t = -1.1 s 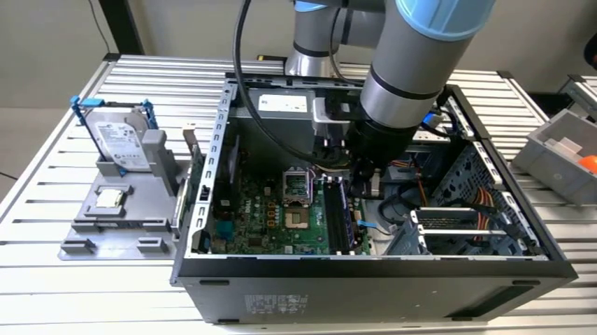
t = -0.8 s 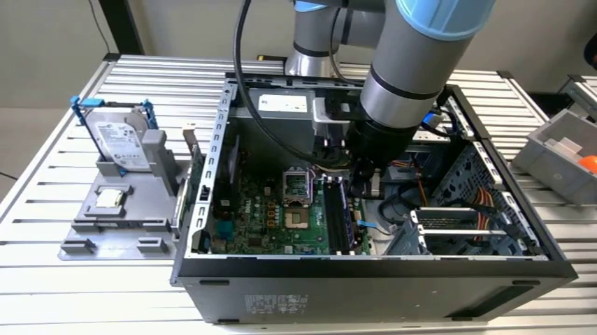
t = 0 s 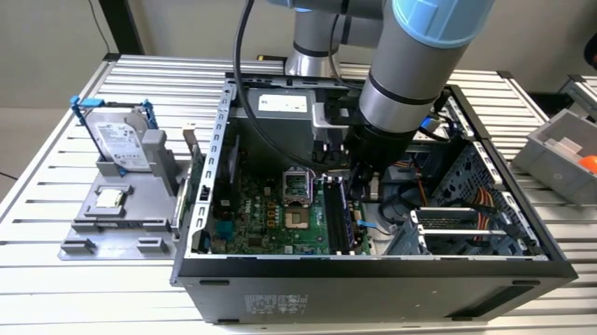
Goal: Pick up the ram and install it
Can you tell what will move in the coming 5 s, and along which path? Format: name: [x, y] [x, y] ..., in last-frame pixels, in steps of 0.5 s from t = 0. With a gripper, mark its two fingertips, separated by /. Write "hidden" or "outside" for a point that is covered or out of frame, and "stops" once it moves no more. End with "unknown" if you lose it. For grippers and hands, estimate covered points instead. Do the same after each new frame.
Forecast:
gripper: [351, 197]/[351, 197] [350, 200]/[350, 200] [350, 202]/[350, 202] [350, 202]/[350, 202] [349, 203]/[349, 203] [348, 206]/[348, 206] [348, 207]/[348, 207] [350, 201]/[350, 201] [353, 193]/[353, 193] [355, 186]/[355, 186] [357, 181]/[357, 181]

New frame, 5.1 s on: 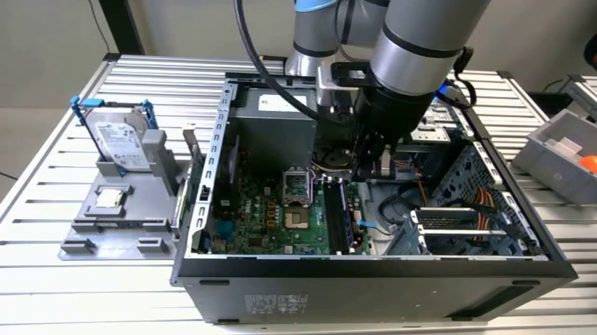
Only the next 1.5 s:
gripper: [357, 180]/[357, 180] [360, 172]/[360, 172] [363, 165]/[363, 165] [363, 165]/[363, 165]

